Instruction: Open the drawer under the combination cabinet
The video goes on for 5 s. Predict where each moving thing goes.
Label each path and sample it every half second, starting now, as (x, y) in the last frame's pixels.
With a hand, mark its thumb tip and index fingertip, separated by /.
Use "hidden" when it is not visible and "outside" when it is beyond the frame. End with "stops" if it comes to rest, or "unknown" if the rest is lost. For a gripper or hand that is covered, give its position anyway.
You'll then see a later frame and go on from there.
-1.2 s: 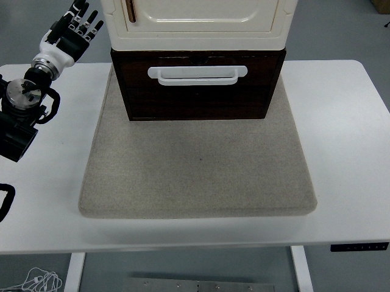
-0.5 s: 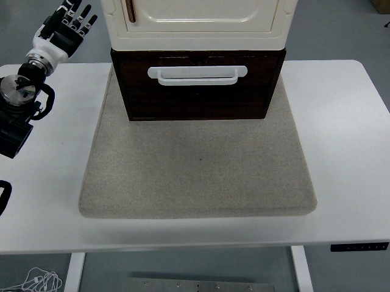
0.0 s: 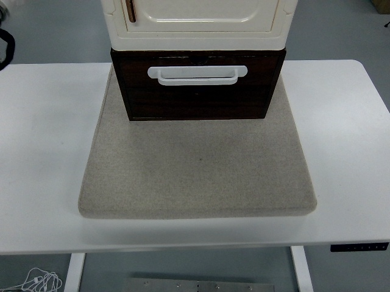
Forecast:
black and white robot hand: outside outside outside outside outside (167, 103)/(204, 53) (174, 112)/(205, 69) (183, 113)/(211, 72) (186, 110)/(212, 69) (186, 110)/(212, 70) (185, 114)/(212, 76)

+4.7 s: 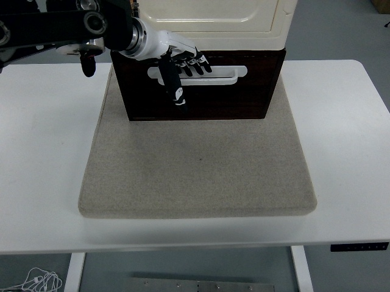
black and white robot hand: (185, 111)/(211, 72) (185, 117)/(213, 79) (184, 120)/(213, 82) (183, 124)/(215, 87) (180, 133)/(218, 100) (183, 141)/(226, 109) (224, 113)/(281, 71) outside outside outside outside

